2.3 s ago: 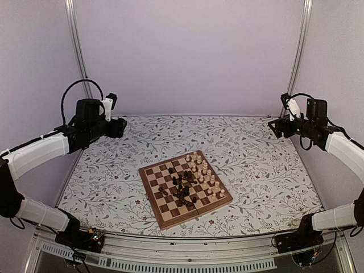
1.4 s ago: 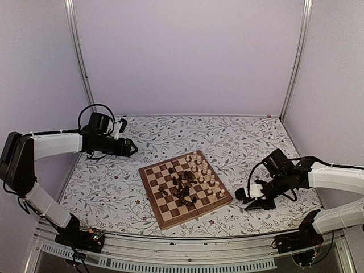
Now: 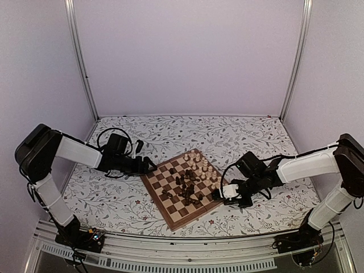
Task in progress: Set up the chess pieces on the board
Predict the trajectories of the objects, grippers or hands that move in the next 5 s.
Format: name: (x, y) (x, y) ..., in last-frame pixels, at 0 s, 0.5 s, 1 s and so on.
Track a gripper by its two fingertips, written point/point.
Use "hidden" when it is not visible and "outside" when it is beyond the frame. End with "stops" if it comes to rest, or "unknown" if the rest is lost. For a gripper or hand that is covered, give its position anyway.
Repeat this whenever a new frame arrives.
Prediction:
wooden chessboard: (185, 188) (191, 184) (196, 180) (199, 179) stops
dark chess pawn: (172, 171) (176, 173) (179, 175) (181, 177) (181, 177) (181, 177) (181, 177) hidden hidden hidden hidden
dark chess bishop: (167, 194) (182, 193) (196, 192) (201, 192) stops
dark chess queen: (191, 189) (200, 181) (210, 173) (213, 172) stops
dark chess pawn: (201, 197) (210, 186) (219, 175) (222, 172) stops
dark chess piece: (196, 202) (207, 192) (219, 181) (223, 178) stops
robot's left gripper: (145, 171)/(157, 169) (151, 176)/(163, 174) (157, 187)/(169, 188) (162, 195)/(173, 198) (160, 175)/(170, 181) (172, 169)/(181, 176) (174, 171)/(183, 178) (179, 175)/(184, 179) (178, 177)/(180, 178) (166, 190)/(167, 191) (169, 191)/(171, 192)
robot's right gripper: (226, 203)/(226, 202) (231, 185)/(231, 184) (234, 179)/(234, 178) (236, 176)/(236, 176) (246, 176)/(248, 168) (248, 168)/(253, 157) (248, 168)/(253, 157) (248, 169)/(253, 158) stops

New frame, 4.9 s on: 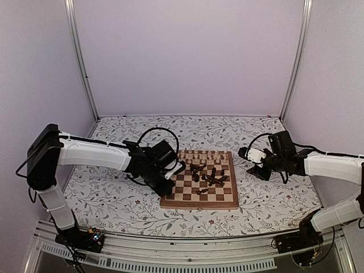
dark chess bishop: (202, 192) (202, 192) (202, 192) (202, 192) (202, 192) (202, 192) (202, 192) (202, 190) (205, 183) (212, 168) (213, 166)
robot's left gripper: (169, 192)/(170, 193) (172, 188)/(175, 190) (171, 188)/(174, 190) (169, 187)/(174, 192) (186, 175)/(193, 182) (195, 192)/(200, 200) (198, 192)/(202, 199) (199, 193)/(201, 196) (202, 181)/(204, 184) (210, 167)/(212, 170) (210, 167)/(212, 169)
robot's right gripper: (248, 171)/(252, 160) (248, 172)/(252, 161) (248, 172)/(252, 161) (247, 172)/(252, 161) (247, 173)/(252, 162) (247, 173)/(252, 162) (247, 174)/(252, 163) (247, 175)/(251, 164) (231, 154)/(233, 145) (217, 162)/(216, 158) (214, 165)/(213, 164)

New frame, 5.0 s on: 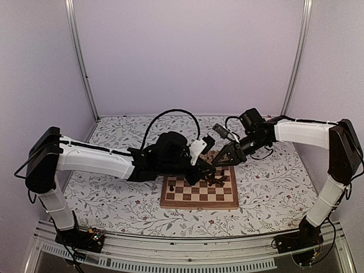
dark chess bishop: (213, 165) (213, 174) (212, 182) (211, 191) (212, 196) stops
dark chess queen: (214, 172) hidden hidden hidden hidden hidden (214, 172) (214, 172) (214, 169) (212, 168) (204, 177)
robot's left gripper: (210, 167)/(212, 169) (205, 164)/(212, 172) (165, 122)/(179, 131) (150, 131)/(163, 139) (150, 131)/(163, 138) (151, 131)/(164, 139) (153, 132)/(165, 140) (154, 134)/(166, 142) stops
robot's right gripper: (214, 165)/(213, 164) (213, 166)/(213, 165) (211, 179)/(211, 177) (211, 193)/(210, 190) (211, 197)/(210, 194) (209, 188)/(209, 180) (213, 168)/(214, 161) (212, 174)/(214, 169) (214, 171)/(215, 168) (214, 164)/(215, 162) (202, 180)/(202, 177)

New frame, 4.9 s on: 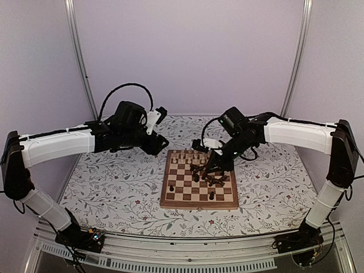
dark chess queen: (205, 173) (202, 188) (202, 194) stops
robot's left gripper: (156, 135)/(168, 143) (156, 135)/(168, 143) (156, 135)/(167, 144) (156, 135)/(168, 144) (156, 135)/(168, 144) (167, 144)/(176, 153) (172, 152)/(180, 162) (172, 152)/(180, 162) (172, 151)/(180, 162) (173, 152)/(181, 162) (191, 167)/(196, 178)
robot's right gripper: (207, 171)/(207, 169) (202, 188)/(201, 185) (202, 194)/(201, 191) (203, 196)/(203, 191) (207, 190)/(206, 180) (231, 162)/(233, 155) (226, 172)/(228, 166) (224, 171)/(226, 165) (221, 172)/(223, 166) (221, 172)/(223, 166) (232, 162)/(235, 154)

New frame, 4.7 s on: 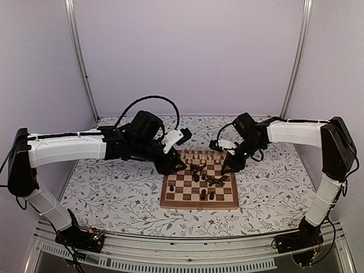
dark chess queen: (203, 195) (203, 195) (203, 195) (202, 194) (198, 194) (195, 195) stops
robot's left gripper: (179, 157)/(186, 168) (196, 172)/(202, 183) (206, 186)/(210, 195) (204, 190)/(206, 195) (199, 192)/(200, 195) (196, 190)/(199, 196) (196, 164)/(202, 175) (168, 132)/(177, 140) (166, 125)/(176, 133) stops
robot's right gripper: (222, 172)/(225, 164) (233, 163)/(236, 155) (233, 162)/(236, 154) (233, 162)/(237, 154) (233, 162)/(237, 154) (233, 162)/(237, 154) (230, 157)/(233, 149) (223, 165)/(226, 158) (219, 172)/(221, 165) (221, 171)/(222, 168) (222, 165)/(223, 164)

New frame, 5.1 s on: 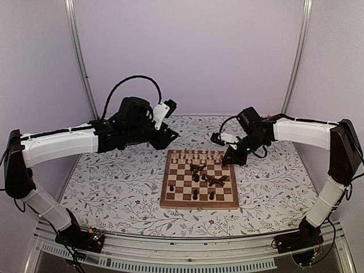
dark chess pawn: (224, 164) (225, 173) (226, 183) (227, 188) stops
robot's left gripper: (167, 127)/(177, 135) (167, 127)/(177, 135) (167, 128)/(177, 136) (167, 129)/(177, 137) (168, 130)/(178, 138) (169, 131)/(179, 139) (169, 132)/(179, 141) (170, 134)/(180, 143) (171, 136)/(181, 145) stops
robot's right gripper: (223, 163)/(223, 162) (226, 186)/(226, 184) (226, 187)/(226, 184) (225, 188)/(226, 185) (225, 182)/(226, 174) (225, 173)/(224, 164) (226, 182)/(224, 174) (225, 184)/(223, 177) (225, 183)/(224, 179) (226, 181)/(225, 178) (225, 175)/(224, 172)

